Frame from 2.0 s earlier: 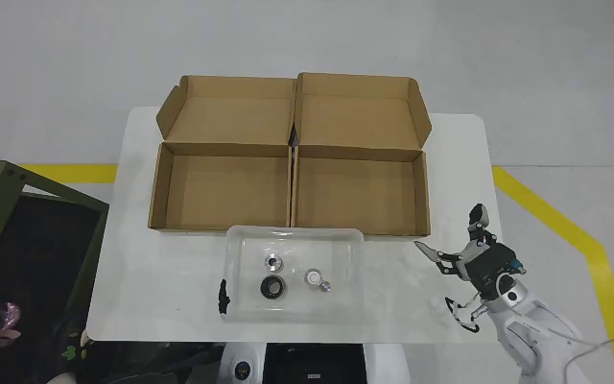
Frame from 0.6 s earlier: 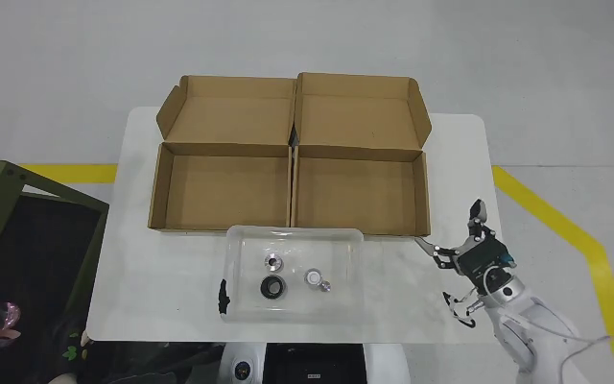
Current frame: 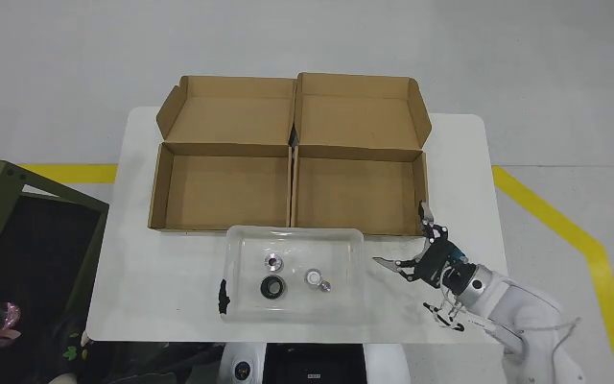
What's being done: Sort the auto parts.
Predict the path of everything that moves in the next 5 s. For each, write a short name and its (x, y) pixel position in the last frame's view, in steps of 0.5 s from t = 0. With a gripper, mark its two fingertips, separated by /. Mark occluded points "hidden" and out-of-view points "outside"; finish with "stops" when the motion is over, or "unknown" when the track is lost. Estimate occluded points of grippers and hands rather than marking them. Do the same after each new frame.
white-capped plastic bottle: (314, 278) (314, 278) (314, 278) (314, 278) hidden hidden (301, 271) (297, 250) (299, 216) (303, 195) (308, 184)
robot's right gripper: (372, 261)/(414, 203) (342, 286)/(370, 216) (314, 302)/(328, 231) (307, 310)/(315, 242) (306, 307)/(313, 243) (302, 284)/(303, 267) (295, 282)/(296, 263) (285, 261)/(287, 241) (285, 226)/(289, 206) (290, 201)/(296, 181) (305, 166)/(313, 152)

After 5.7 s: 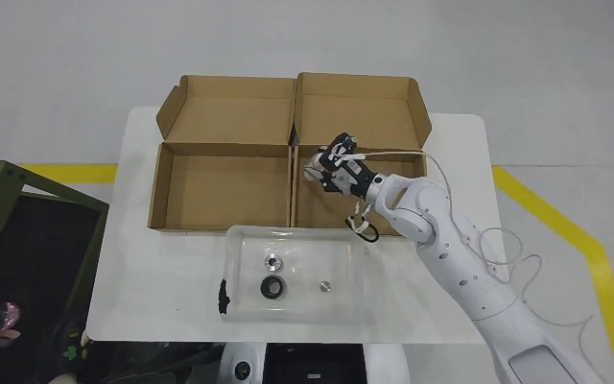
robot's right gripper: (307, 167)/(317, 155) (308, 169)/(317, 158) (295, 184)/(329, 142) (301, 215)/(336, 154) (310, 274)/(333, 204) (315, 301)/(330, 232) (320, 308)/(328, 243) (321, 312)/(327, 248) (320, 296)/(321, 271) (312, 284)/(312, 279) (304, 271)/(304, 265)

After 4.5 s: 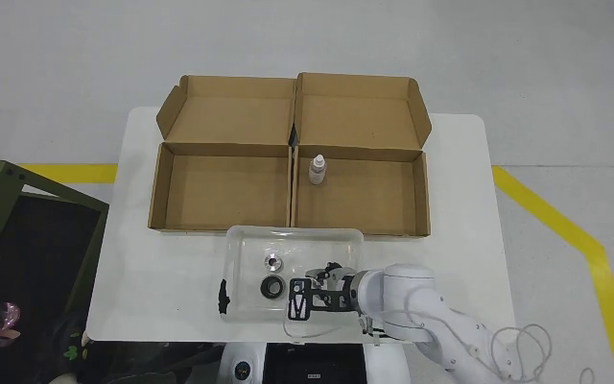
small silver-topped part: hidden hidden (312, 246) (323, 226) (334, 205) (345, 185) hidden hidden hidden hidden hidden
robot's right gripper: (312, 284)/(312, 279) (304, 271)/(304, 265) (306, 248)/(308, 242) (335, 217)/(337, 211) (340, 197)/(343, 191) (338, 185)/(340, 181) (335, 180)/(337, 176) (334, 179)/(336, 175) (334, 182)/(337, 178) (330, 189)/(340, 174) (326, 188)/(341, 165)

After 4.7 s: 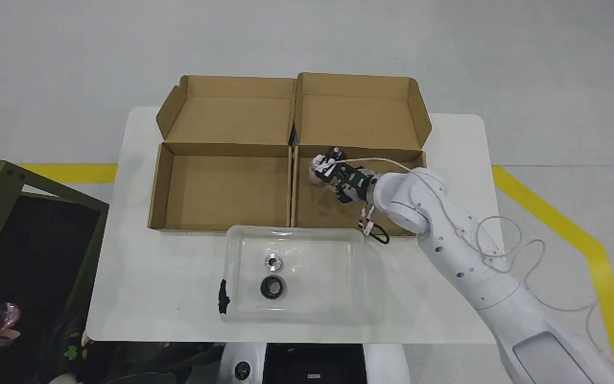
robot's right gripper: (327, 188)/(339, 170) (323, 194)/(339, 168) (288, 251)/(296, 215) (266, 279)/(269, 243) (268, 277)/(271, 242) (272, 271)/(276, 238) (272, 273)/(275, 240) (270, 275)/(273, 241) (270, 275)/(272, 241) (269, 278)/(270, 247) (263, 271)/(263, 255)

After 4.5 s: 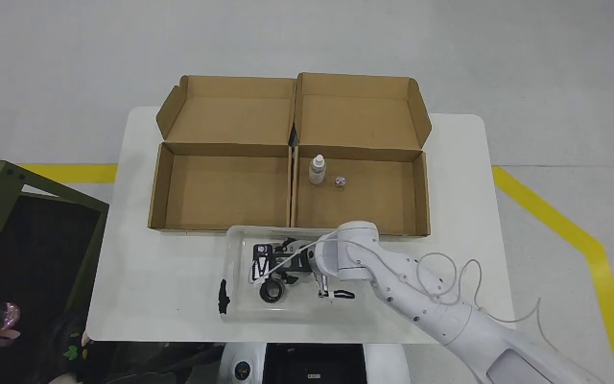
silver metal bushing: hidden hidden (253, 252) (253, 241) (252, 221) (252, 200) (252, 185) hidden hidden hidden hidden
robot's right gripper: (269, 278)/(270, 247) (263, 271)/(263, 255) (253, 267)/(253, 249) (243, 250)/(245, 230) (241, 231)/(245, 211) (243, 208)/(249, 189) (243, 189)/(251, 172) (246, 178)/(253, 163) (247, 171)/(254, 157) (254, 175)/(261, 162) (257, 177)/(264, 164)

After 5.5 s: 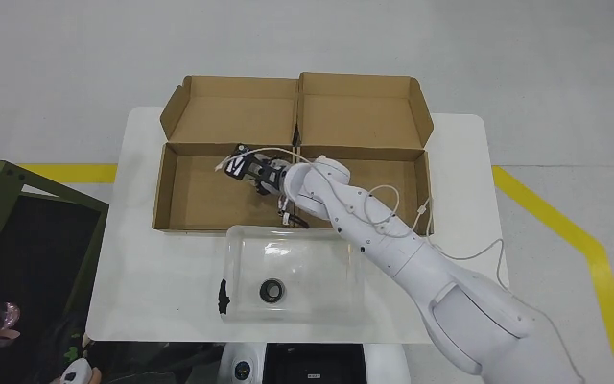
black ring bearing: (272, 291) (272, 291) (272, 291) (272, 291) (272, 291) (272, 291) (272, 291) (270, 290) (262, 286) (254, 279) (254, 266)
robot's right gripper: (248, 182)/(260, 159) (234, 194)/(245, 165) (240, 231)/(248, 195) (248, 269)/(253, 228) (261, 292)/(264, 249) (266, 310)/(267, 266) (268, 313)/(268, 267) (265, 308)/(265, 267) (258, 300)/(257, 273) (252, 293)/(252, 264) (250, 280)/(251, 249)

